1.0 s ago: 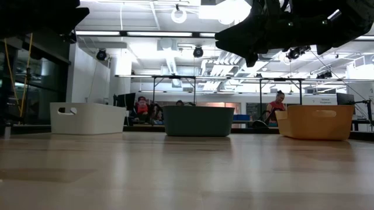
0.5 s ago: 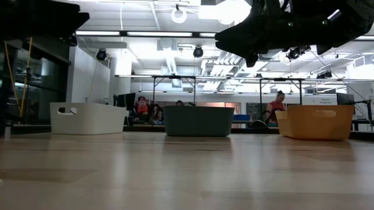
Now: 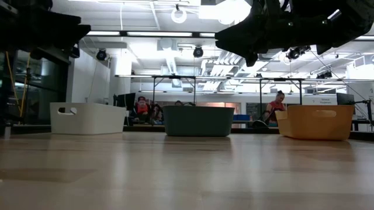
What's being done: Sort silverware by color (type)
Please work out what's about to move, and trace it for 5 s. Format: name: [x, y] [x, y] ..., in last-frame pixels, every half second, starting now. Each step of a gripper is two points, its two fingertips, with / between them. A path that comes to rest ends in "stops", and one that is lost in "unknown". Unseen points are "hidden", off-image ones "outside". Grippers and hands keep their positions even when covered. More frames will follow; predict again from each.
robot's left gripper: [90, 28]/[81, 22] [89, 42]/[80, 36] [93, 49]/[86, 43] [93, 49]/[86, 42] [93, 49]/[86, 43] [93, 49]/[86, 43] [93, 52]/[86, 46] [93, 52]/[86, 46] [93, 52]/[86, 46] [93, 43]/[86, 36] [94, 43]/[88, 37]
robot's right gripper: [214, 37]/[214, 43] [214, 37]/[214, 43] [215, 37]/[214, 43] [254, 29]/[252, 35] [275, 25]/[271, 31] [288, 41]/[283, 46] [297, 48]/[292, 53] [295, 51]/[290, 55] stops

